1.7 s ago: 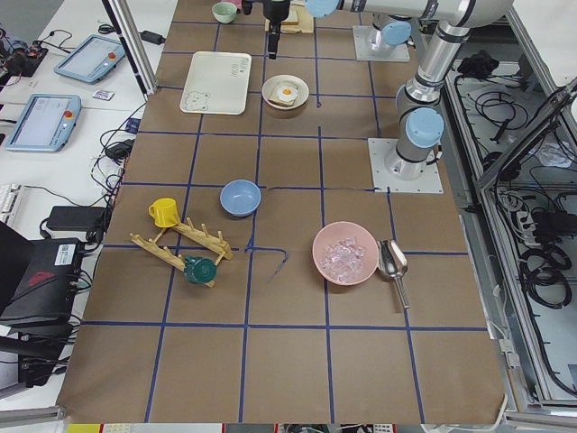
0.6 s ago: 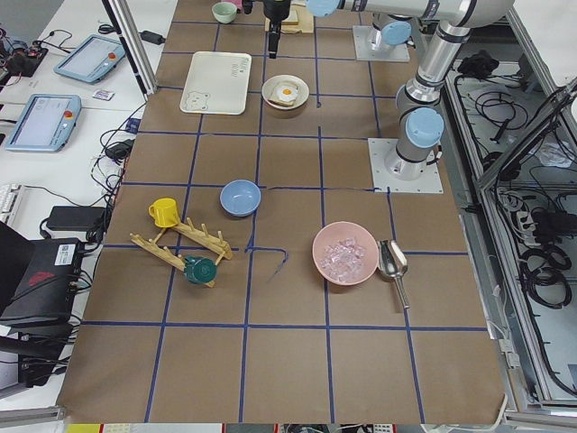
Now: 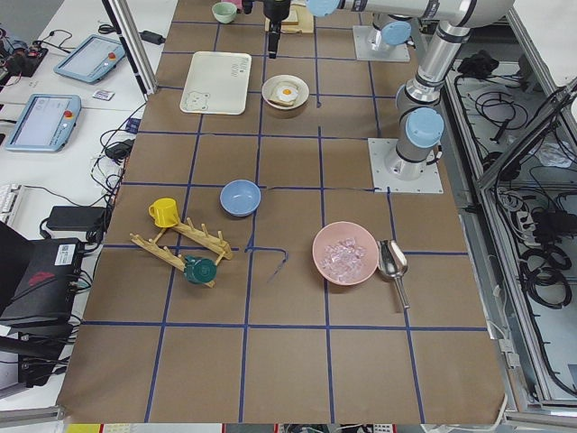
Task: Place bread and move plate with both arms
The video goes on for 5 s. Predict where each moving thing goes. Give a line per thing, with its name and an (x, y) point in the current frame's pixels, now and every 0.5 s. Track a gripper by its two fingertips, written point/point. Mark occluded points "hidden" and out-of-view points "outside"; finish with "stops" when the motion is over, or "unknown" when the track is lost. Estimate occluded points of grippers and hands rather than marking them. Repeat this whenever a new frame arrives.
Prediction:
robot's right gripper: outside outside outside outside outside (276, 6)/outside (274, 18)/(278, 11) (274, 21)/(277, 15) (275, 23)/(278, 17) stops

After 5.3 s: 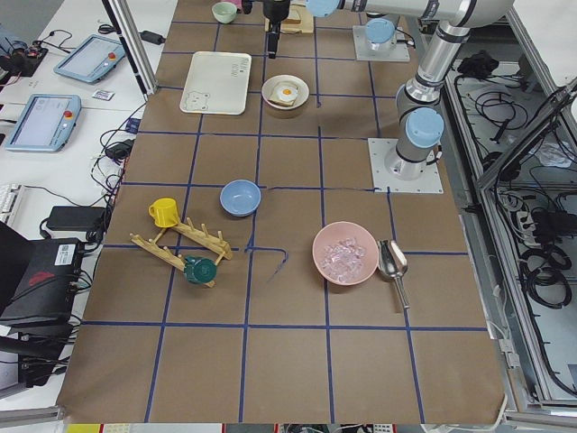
bread slice: (289, 15) (289, 18) (288, 21) (290, 40) (291, 55) (293, 68) (292, 79) (288, 82) stops
robot's left gripper: (272, 59)/(274, 39) (271, 60)/(273, 40) (271, 60)/(273, 41) (271, 61)/(273, 41) (271, 61)/(273, 41) (271, 61)/(273, 42) (271, 61)/(273, 42) (272, 62)/(274, 43) (273, 63)/(275, 44) (273, 68)/(274, 49) (278, 91)/(276, 73)
robot's right gripper: (279, 18)/(279, 18) (279, 3)/(279, 2) (273, 5)/(274, 5) (277, 30)/(277, 30) (280, 59)/(281, 59) (282, 68)/(283, 68) (284, 72)/(284, 72) (275, 76)/(276, 75) (265, 75)/(278, 66) (263, 52)/(274, 39) (266, 17)/(270, 4)

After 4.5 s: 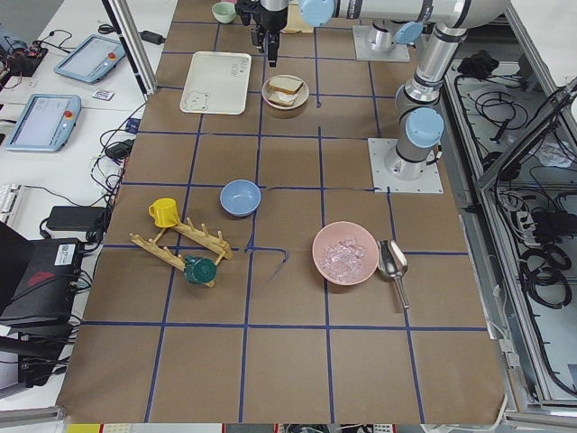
bread slice: (286, 84) (286, 84) (286, 84) (286, 84) (286, 84) (285, 85) (281, 83) (274, 78) (264, 74) (246, 70) (229, 70)
round cream plate: (285, 92) (285, 92) (285, 92) (285, 92) (285, 92) (284, 93) (280, 91) (273, 85) (264, 80) (245, 77) (229, 76)
bread slice with fried egg: (284, 94) (284, 94) (284, 94) (284, 94) (284, 94) (283, 95) (279, 93) (272, 88) (263, 83) (244, 79) (227, 78)
robot's left gripper: (273, 67)/(274, 47) (278, 89)/(276, 71) (284, 106)/(282, 89) (287, 118)/(285, 102) (287, 120)/(286, 106) (286, 115)/(286, 113) (283, 112)/(283, 111) (275, 103)/(275, 102) (270, 96)/(269, 96) (252, 91)/(251, 90) (230, 90)/(230, 89)
robot's right gripper: (263, 54)/(275, 41) (265, 19)/(270, 7) outside outside stops

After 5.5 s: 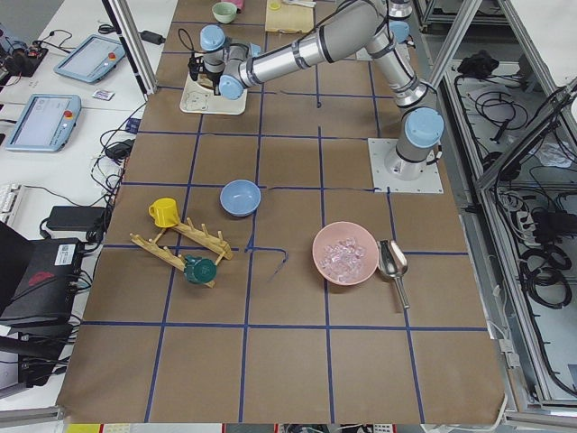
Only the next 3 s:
robot's left gripper: (218, 94)/(218, 93) (218, 98)/(218, 98) (218, 102)/(217, 96) (224, 92)/(222, 74) (247, 69)/(245, 49) (273, 66)/(270, 46) (269, 65)/(270, 46)

